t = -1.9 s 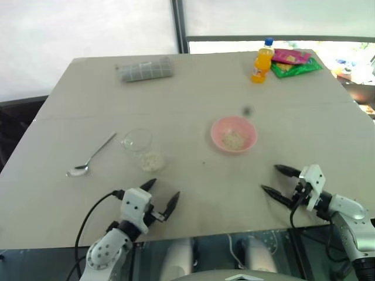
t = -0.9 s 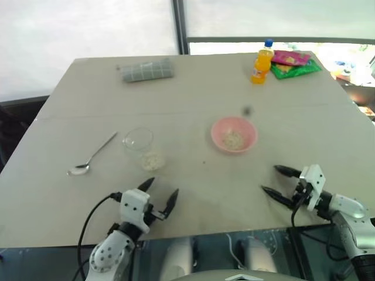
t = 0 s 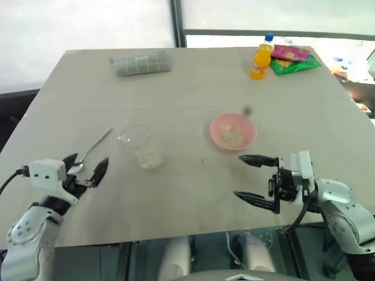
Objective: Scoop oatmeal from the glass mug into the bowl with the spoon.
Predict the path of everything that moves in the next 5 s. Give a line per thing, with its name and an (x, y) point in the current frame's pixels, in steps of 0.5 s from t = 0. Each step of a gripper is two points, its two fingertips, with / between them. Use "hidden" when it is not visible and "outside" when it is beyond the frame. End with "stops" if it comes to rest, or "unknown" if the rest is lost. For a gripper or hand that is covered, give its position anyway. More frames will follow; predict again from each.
metal spoon: (87, 154) (88, 149) (88, 152) (100, 119) (130, 39) (173, 20) (190, 30) (198, 37) (199, 36) (191, 27) (182, 19)
left gripper: (77, 153)/(108, 157) (80, 148)/(105, 151) (87, 150)/(96, 153) (100, 117)/(103, 119) (126, 41)/(129, 43) (165, 23)/(168, 26) (183, 31)/(186, 35) (191, 36)/(194, 39) (193, 35)/(196, 38) (183, 25)/(187, 29) (174, 15)/(178, 20)
right gripper: (238, 157)/(234, 192) (243, 155)/(232, 185) (246, 155)/(234, 184) (245, 129)/(235, 151) (242, 70)/(235, 75) (233, 18)/(227, 17) (223, 5)/(216, 6) (221, 2)/(214, 2) (223, 4)/(217, 3) (216, 6)/(211, 6) (209, 9)/(204, 9)

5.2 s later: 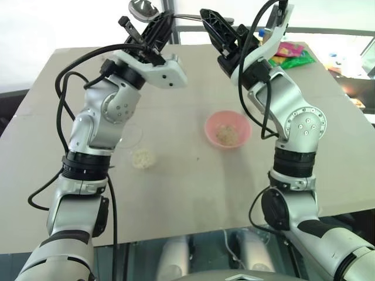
metal spoon: (179, 15) (177, 18) (177, 23) (179, 26) (195, 22) (234, 30) (242, 34) (250, 38) (255, 41) (254, 41) (231, 45)
glass mug of oatmeal: (135, 147) (134, 147) (134, 147) (134, 147) (133, 147) (132, 147) (132, 147) (132, 147) (133, 146) (137, 143) (157, 125)
left gripper: (170, 11)/(174, 16) (168, 14)/(172, 18) (168, 21)/(172, 24) (169, 27)/(176, 34) (158, 28)/(175, 50) (103, 52)/(135, 69) (103, 85)/(130, 98) (103, 118)/(125, 127) (108, 133)/(123, 139) (118, 125)/(121, 130) (136, 110)/(140, 114)
right gripper: (206, 10)/(201, 11) (210, 9)/(205, 9) (210, 9)/(206, 9) (213, 7)/(208, 8) (228, 4)/(223, 4) (261, 11)/(257, 12) (269, 16)/(265, 17) (277, 22)/(273, 23) (281, 25)/(277, 26) (280, 25)/(276, 26) (256, 25)/(253, 27)

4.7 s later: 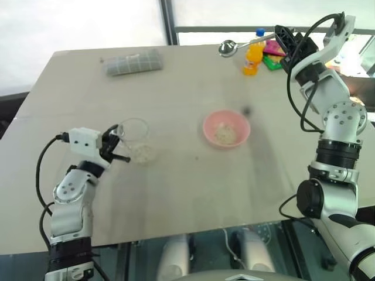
metal spoon: (253, 42) (217, 47) (203, 70) (200, 77) (204, 77) (199, 79) (195, 87) (195, 98) (194, 106) (201, 101) (211, 93)
glass mug of oatmeal: (138, 141) (169, 114) (175, 110) (179, 108) (178, 107) (178, 108) (180, 108) (184, 107) (186, 108) (189, 110) (190, 111)
left gripper: (118, 125)/(121, 129) (149, 100)/(152, 104) (158, 94)/(161, 98) (162, 91)/(165, 94) (160, 90)/(163, 93) (160, 91)/(163, 93) (163, 89)/(166, 92) (167, 88)/(171, 90) (170, 88)/(174, 91) (172, 91)/(175, 93) (172, 94)/(176, 96)
right gripper: (279, 26)/(275, 27) (241, 25)/(238, 27) (220, 54)/(217, 56) (214, 63)/(211, 66) (221, 60)/(218, 63) (213, 56)/(209, 58) (206, 62)/(202, 64) (202, 75)/(198, 77) (199, 87)/(195, 90) (212, 82)/(209, 85) (230, 73)/(227, 75)

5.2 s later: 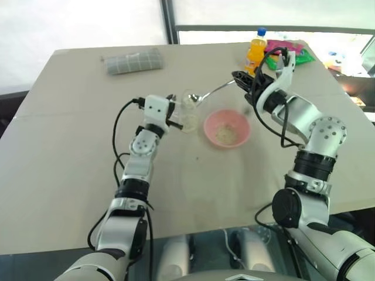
metal spoon: (214, 91) (220, 90) (223, 90) (229, 88) (248, 98) (252, 114) (236, 107) (236, 67) (199, 84) (189, 108) (192, 108)
left gripper: (172, 94)/(176, 97) (177, 97)/(180, 100) (178, 98)/(181, 100) (178, 98)/(181, 100) (176, 97)/(180, 100) (175, 97)/(178, 100) (171, 98)/(175, 101) (169, 99)/(173, 102) (166, 99)/(171, 102) (166, 100)/(170, 102) (159, 99)/(174, 105)
right gripper: (235, 71)/(231, 73) (242, 70)/(238, 72) (246, 71)/(242, 73) (254, 69)/(251, 71) (274, 82)/(271, 84) (272, 97)/(268, 99) (245, 84)/(241, 87) (254, 42)/(250, 44) (213, 59)/(209, 61) (221, 63)/(203, 67) (227, 61)/(207, 66)

